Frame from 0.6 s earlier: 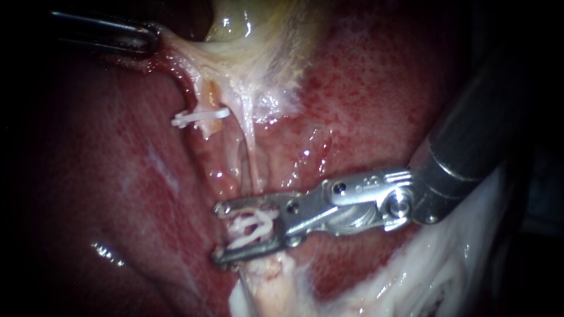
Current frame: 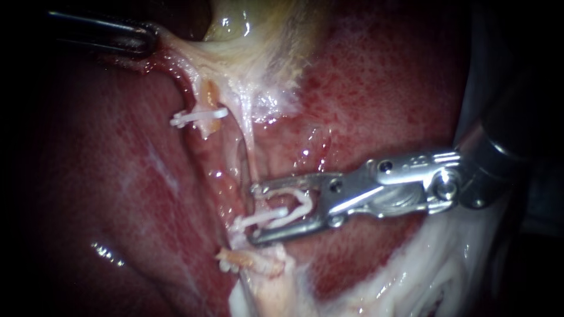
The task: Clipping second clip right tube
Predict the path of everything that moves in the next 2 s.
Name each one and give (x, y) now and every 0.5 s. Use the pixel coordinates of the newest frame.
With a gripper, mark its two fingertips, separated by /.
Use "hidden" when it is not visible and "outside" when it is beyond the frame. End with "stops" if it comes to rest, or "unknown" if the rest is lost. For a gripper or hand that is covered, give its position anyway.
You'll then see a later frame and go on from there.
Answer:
white surgical clip: (285, 208) (297, 192) (282, 202) (266, 213) (251, 223)
right gripper: (254, 188)/(251, 239) (266, 174)/(262, 220) (250, 191)/(247, 226) (234, 208)/(232, 231) (219, 225)/(217, 237)

